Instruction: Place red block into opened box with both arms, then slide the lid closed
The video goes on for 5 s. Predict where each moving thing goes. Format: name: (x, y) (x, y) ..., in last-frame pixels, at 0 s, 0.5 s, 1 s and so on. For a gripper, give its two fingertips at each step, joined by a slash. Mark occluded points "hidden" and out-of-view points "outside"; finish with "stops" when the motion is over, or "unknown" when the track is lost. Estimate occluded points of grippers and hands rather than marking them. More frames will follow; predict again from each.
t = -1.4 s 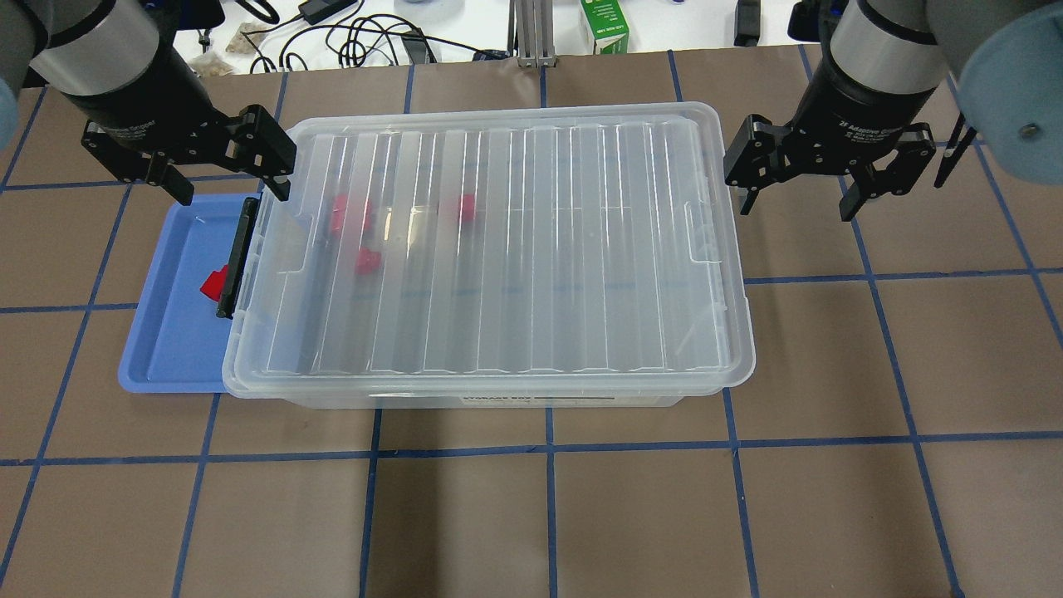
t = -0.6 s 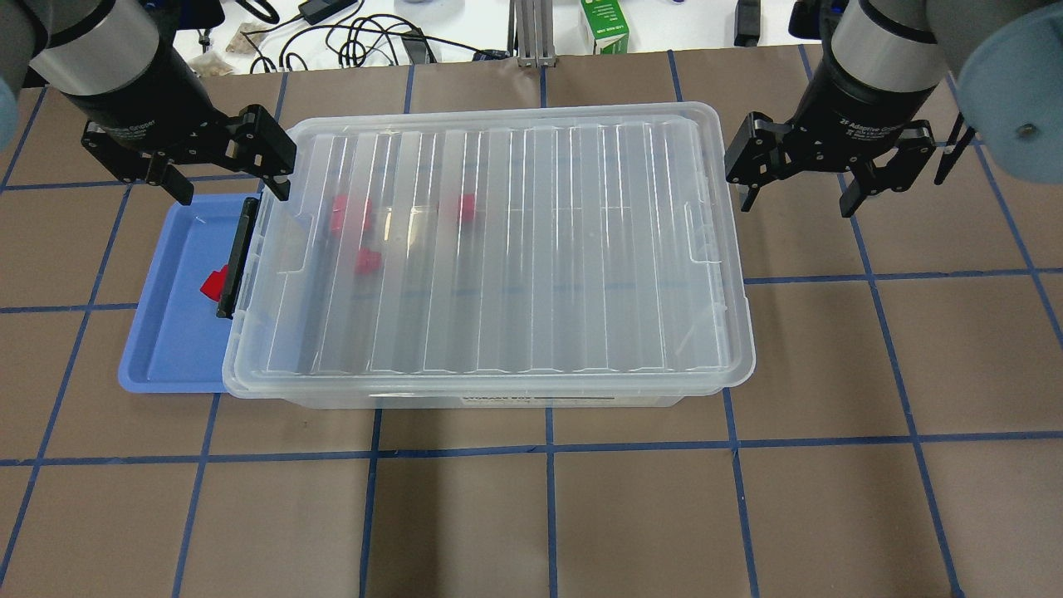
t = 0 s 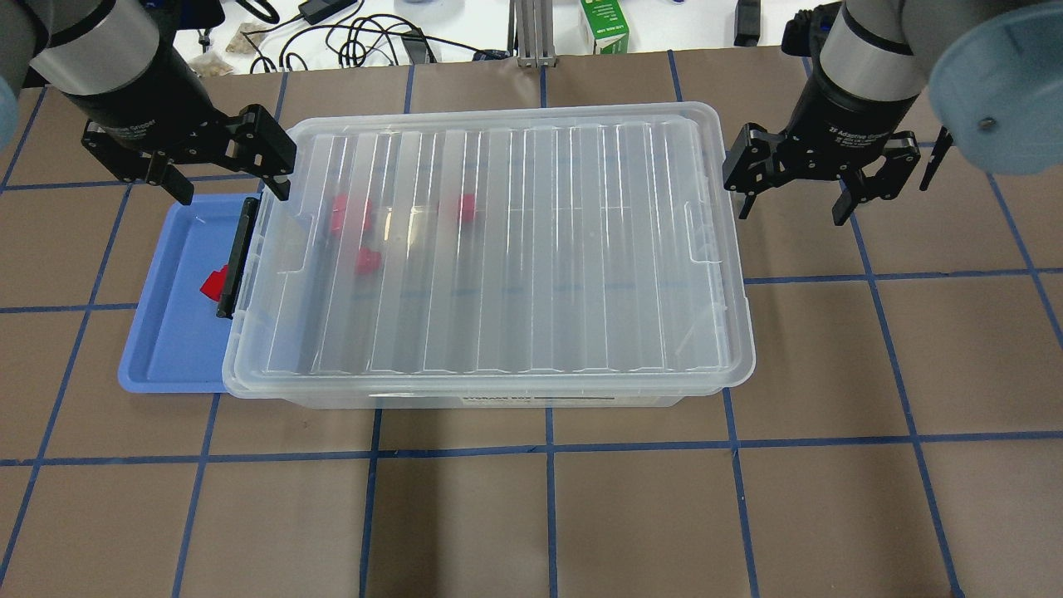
clear plastic lid: (495, 251) (495, 251) (495, 251) (495, 251) (504, 250) (527, 248) (574, 245) (606, 244) (631, 244) (644, 244) (653, 244)
robot's right gripper: (745, 213)/(833, 219) (735, 214)/(813, 222) (724, 221)/(797, 228) (716, 223)/(787, 229) (717, 228)/(787, 233) (743, 224)/(814, 228) (791, 215)/(863, 219) (818, 213)/(892, 214) (845, 214)/(919, 211) (863, 215)/(938, 211) (875, 214)/(950, 210)

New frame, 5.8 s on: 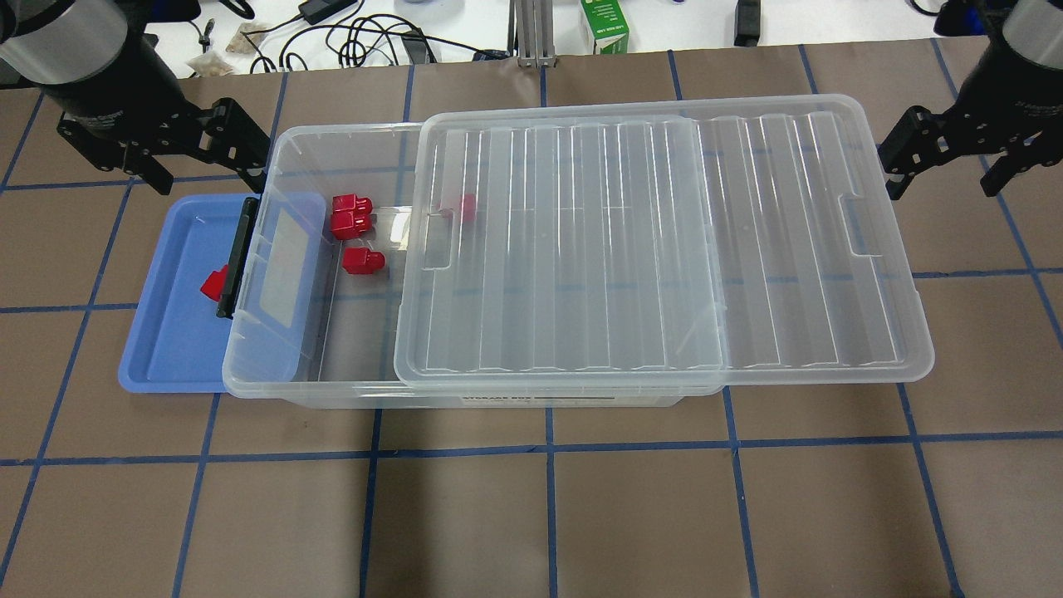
red block: (218, 284) (218, 284) (218, 284) (218, 284) (218, 284) (218, 284) (218, 284) (217, 284) (206, 275) (164, 234) (206, 217)
robot's left gripper: (171, 187)/(257, 185) (115, 194)/(186, 200) (94, 226)/(145, 239) (125, 266)/(170, 279) (178, 268)/(223, 275) (190, 268)/(235, 274) (199, 280)/(241, 285) (205, 285)/(242, 289) (211, 282)/(228, 284) (162, 238)/(180, 239) (184, 187)/(209, 186)
robot's right gripper: (893, 193)/(982, 189) (869, 200)/(962, 199) (865, 207)/(959, 205) (860, 225)/(953, 223) (855, 236)/(948, 234) (854, 238)/(947, 236) (863, 230)/(958, 228) (858, 245)/(953, 244) stops

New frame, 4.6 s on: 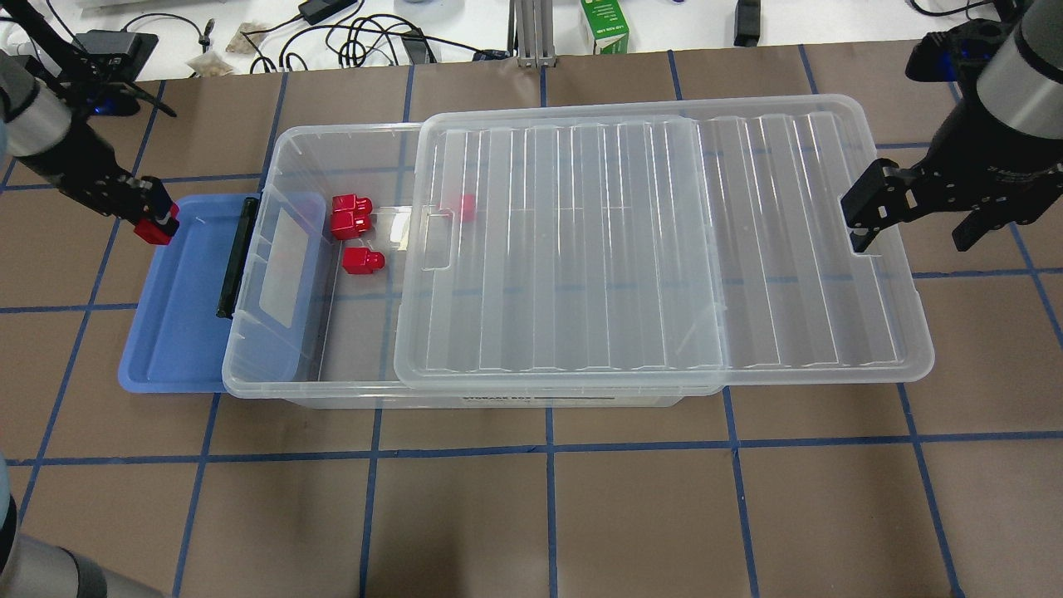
red block: (156, 226) (214, 216) (273, 223) (323, 263) (338, 290) (347, 297) (358, 302) (372, 315) stops
robot's left gripper: (155, 227)/(175, 229) (197, 188)/(222, 187) (279, 234)/(305, 233) (321, 267)/(344, 266) (334, 294)/(357, 293) (344, 303)/(366, 302) (355, 306)/(376, 306) (349, 307)/(384, 306) (313, 284)/(371, 279) (289, 230)/(355, 223) (251, 191)/(327, 184)

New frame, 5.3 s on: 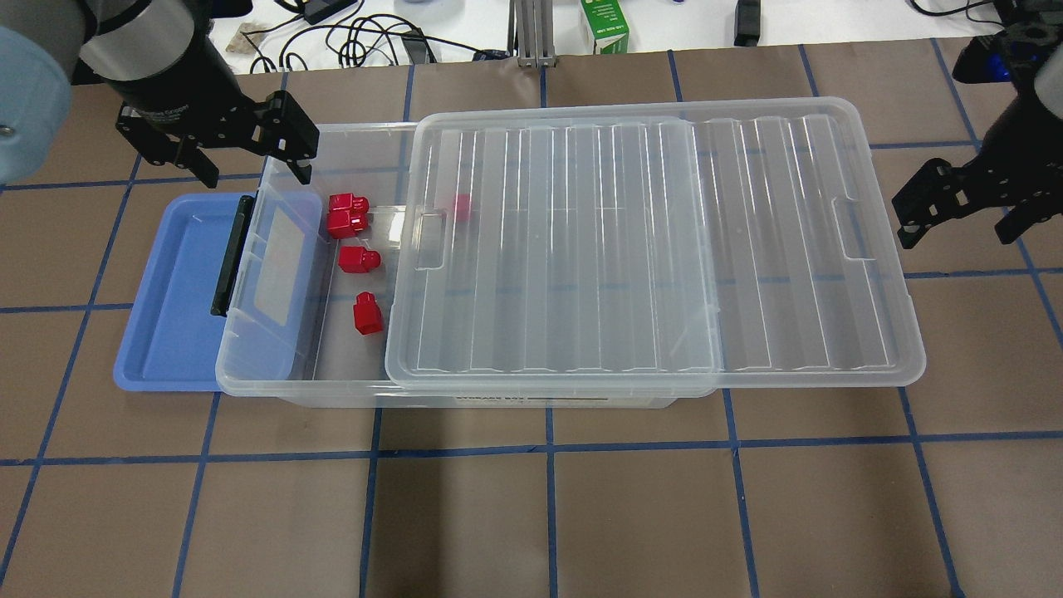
clear plastic lid: (651, 246) (651, 246) (651, 246) (651, 246) (647, 246) (612, 249) (558, 249) (514, 251) (500, 252) (485, 254) (483, 254)
robot's right gripper: (903, 241)/(994, 237) (916, 221)/(999, 216) (915, 227)/(994, 225) (907, 232)/(982, 231) (894, 234)/(968, 234) (856, 232)/(930, 231) (801, 231)/(873, 234) (754, 236)/(825, 240) (740, 239)/(811, 242) (727, 242)/(797, 245) (735, 209)/(808, 211)

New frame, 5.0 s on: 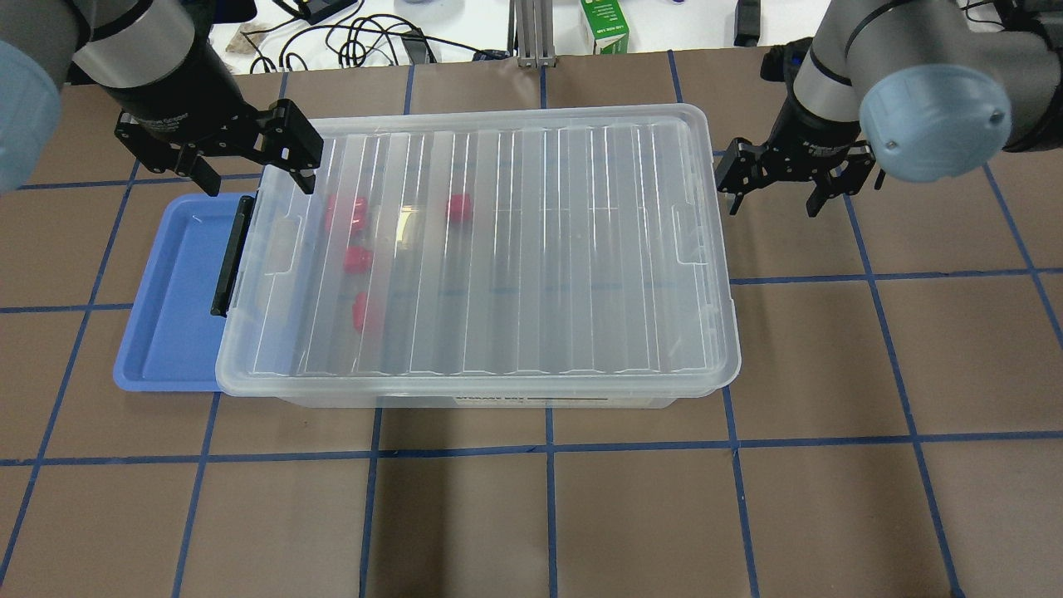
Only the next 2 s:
robot's right gripper: (735, 210)/(807, 212) (774, 172)/(861, 173) (770, 184)/(859, 185) (747, 194)/(837, 193) (751, 194)/(841, 193)

